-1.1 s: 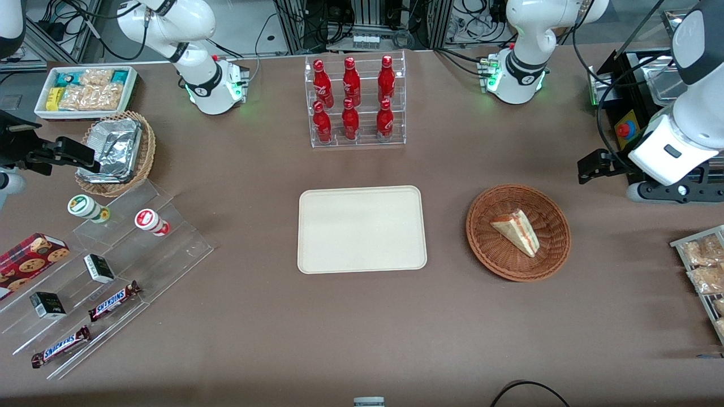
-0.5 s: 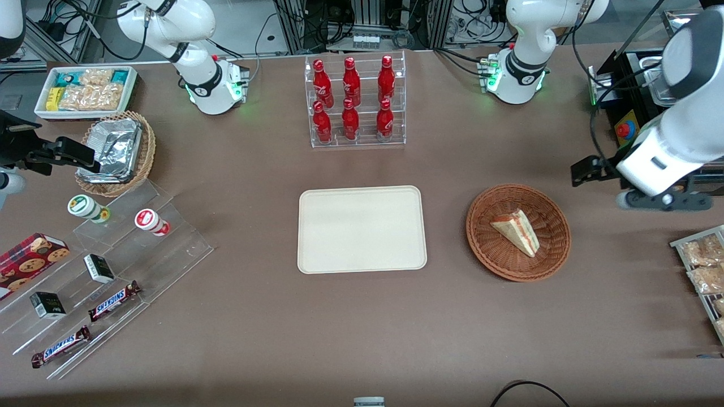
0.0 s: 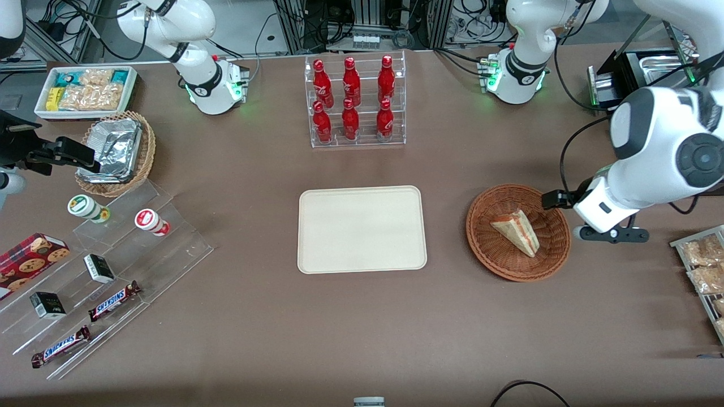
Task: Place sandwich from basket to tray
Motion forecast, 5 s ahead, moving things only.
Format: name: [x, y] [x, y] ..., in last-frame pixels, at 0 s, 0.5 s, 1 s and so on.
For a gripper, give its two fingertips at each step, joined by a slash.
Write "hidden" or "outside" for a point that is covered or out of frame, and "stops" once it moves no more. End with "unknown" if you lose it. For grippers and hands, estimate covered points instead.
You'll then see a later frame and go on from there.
triangular sandwich: [517, 232] [517, 232] [517, 232] [517, 232] [517, 232] [518, 231] [524, 231] [486, 221] [446, 221] [408, 224] [371, 227]
gripper: [546, 206]/[583, 208] [527, 219]/[559, 211] [511, 227]/[536, 208] [514, 233]/[528, 208] [509, 232]/[523, 207] [509, 231]/[521, 208] [519, 228]/[524, 218] [491, 215]/[496, 211] [425, 200]/[431, 198] [370, 199]/[376, 198] [356, 209]/[361, 207]

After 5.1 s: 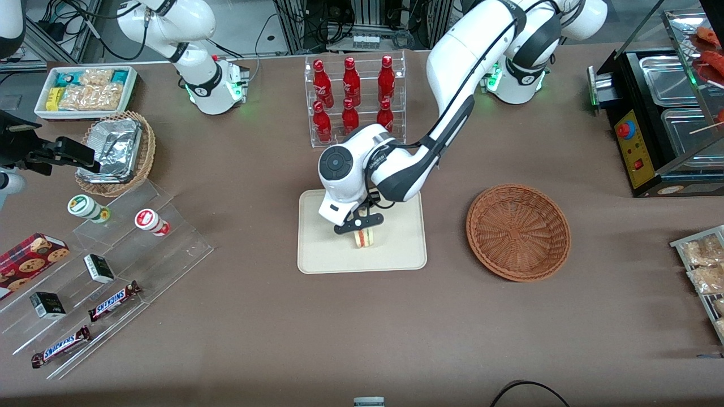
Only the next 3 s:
gripper: [357, 212]/[363, 210] [359, 215]/[364, 213] [351, 218]/[370, 213] [344, 223]/[376, 214] [374, 224]/[407, 216] [444, 224]/[481, 220] [482, 202]/[520, 202]

